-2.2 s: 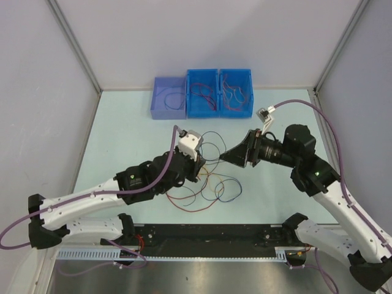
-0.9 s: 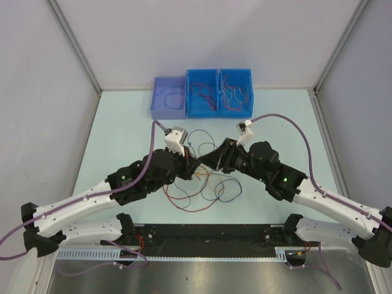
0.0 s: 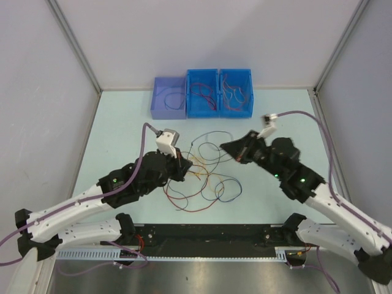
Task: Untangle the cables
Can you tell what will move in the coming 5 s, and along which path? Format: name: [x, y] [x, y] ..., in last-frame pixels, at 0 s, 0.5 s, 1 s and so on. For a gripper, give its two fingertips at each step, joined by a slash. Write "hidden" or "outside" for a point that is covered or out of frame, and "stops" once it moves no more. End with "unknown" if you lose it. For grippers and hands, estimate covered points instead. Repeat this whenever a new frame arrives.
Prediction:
dark blue cable: [202, 163] [211, 153] [198, 158] [186, 130] [170, 106] [164, 86] [169, 75] [170, 88] [168, 100] stops
robot's left gripper: [191, 162]/[191, 162] [176, 154]/[176, 154] [173, 152]/[173, 152] [169, 119]/[169, 119] [157, 92]/[157, 92] [154, 69]/[154, 69] [160, 62]/[160, 62] [155, 56]/[172, 53] [153, 69]/[171, 63] [160, 108]/[179, 103] [178, 161]/[193, 166]
robot's right gripper: [222, 145]/[222, 145] [259, 147]/[259, 147] [257, 144]/[262, 148] [244, 148]/[256, 153] [232, 174]/[245, 177] [225, 173]/[238, 175] [231, 173]/[242, 176] [233, 171]/[242, 174] [233, 170]/[242, 173] [233, 170]/[243, 173] [236, 169]/[245, 174]

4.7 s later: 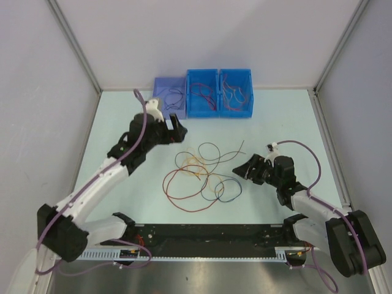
blue cable: [222, 189] [222, 189] [222, 189] [222, 189] [222, 189] [224, 188] [225, 187] [234, 165] [233, 167] [233, 165] [233, 152]
robot's left gripper: [167, 130]/[186, 130] [189, 167]/[202, 174] [216, 178]/[226, 188] [218, 170]/[226, 181] [219, 169]/[225, 179] [222, 170]/[227, 178] [227, 175]/[227, 175] [235, 144]/[235, 144] [230, 143]/[230, 143] [230, 142]/[230, 142] [221, 135]/[221, 135]
robot's right gripper: [233, 170]/[243, 173] [239, 169]/[248, 175] [247, 167]/[254, 175] [247, 168]/[254, 176] [247, 167]/[254, 175] [247, 168]/[253, 176] [247, 167]/[253, 175] [247, 165]/[252, 171] [248, 162]/[252, 163] [238, 168]/[241, 168] [243, 149]/[243, 149]

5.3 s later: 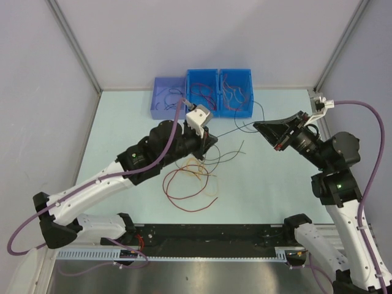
blue cable: [236, 128] [232, 126] [229, 135] [231, 140] [233, 140] [236, 143] [233, 142] [211, 117] [189, 92] [178, 76] [173, 69]
yellow cable: [201, 173] [200, 170] [208, 170] stops
robot's left gripper: [216, 138]/[216, 138] [216, 100]/[216, 100] [214, 93]/[214, 93] [212, 130]/[214, 132] [205, 127]/[225, 147] [229, 137]/[230, 138] [226, 132]/[226, 132] [203, 116]/[203, 116] [181, 86]/[181, 86] [170, 61]/[170, 61] [163, 55]/[163, 55]
robot's right gripper: [255, 122]/[255, 122] [256, 119]/[256, 119] [248, 124]/[248, 124] [246, 121]/[246, 121] [243, 120]/[243, 120] [241, 121]/[241, 121] [241, 120]/[251, 118] [241, 153]/[257, 158] [233, 159]/[248, 162] [238, 156]/[252, 160] [236, 158]/[249, 162]

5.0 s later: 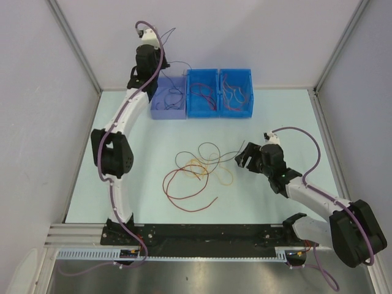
blue cable: [173, 67] [172, 86] [171, 90] [171, 97] stops
robot's left gripper: [163, 53]/[163, 53] [162, 76]/[162, 76] [162, 82]/[162, 82] [160, 97]/[160, 97] [155, 92]/[171, 87] [152, 80]/[171, 76] [162, 141]/[181, 140] [152, 173]/[170, 170] [154, 191]/[170, 187] [164, 190]/[172, 189] [168, 191]/[176, 190]

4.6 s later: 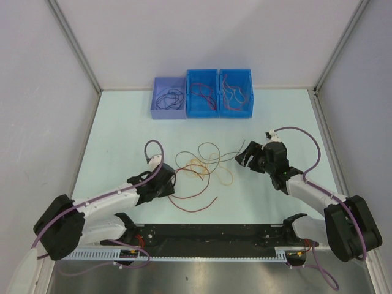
red cable: [189, 187] [191, 187] [193, 186] [190, 181] [181, 161] [181, 153] [185, 153] [186, 153] [189, 146] [199, 150] [213, 148]
robot's left gripper: [167, 190]/[173, 188] [168, 192]/[175, 190] [171, 187]/[175, 186] [168, 187]/[168, 187] [161, 144]/[161, 144] [158, 132]/[158, 132] [167, 136]/[167, 136] [166, 136]/[166, 136] [168, 141]/[168, 141] [180, 152]/[180, 152] [196, 160]/[196, 160]
robot's right gripper: [236, 158]/[248, 162] [236, 158]/[248, 162] [236, 158]/[248, 163] [237, 158]/[248, 163] [233, 158]/[244, 160] [214, 149]/[223, 144] [194, 160]/[203, 157] [197, 152]/[198, 152] [198, 136]/[198, 136] [211, 117]/[211, 117] [224, 115]/[224, 115]

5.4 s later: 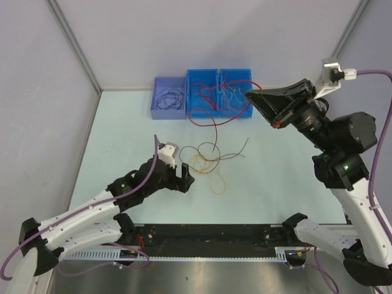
red cable: [219, 109] [219, 136] [216, 125] [212, 140] [208, 144] [209, 148] [212, 151] [213, 153] [212, 154] [211, 153] [210, 151]
robot's left gripper: [175, 172]/[193, 178] [164, 154]/[184, 164] [169, 143]/[187, 161] [181, 131]/[199, 153] [194, 133]/[198, 139] [193, 133]/[193, 133] [193, 124]/[193, 124] [195, 124]/[195, 124] [194, 125]/[194, 125] [188, 122]/[188, 122] [187, 122]/[187, 122]
robot's right gripper: [244, 90]/[244, 90] [234, 93]/[234, 93] [228, 97]/[228, 97] [221, 104]/[221, 104] [215, 114]/[215, 114] [214, 118]/[214, 117] [229, 107]/[242, 108] [230, 113]/[243, 115] [235, 134]/[243, 133] [239, 145]/[246, 144] [221, 149]/[228, 148]

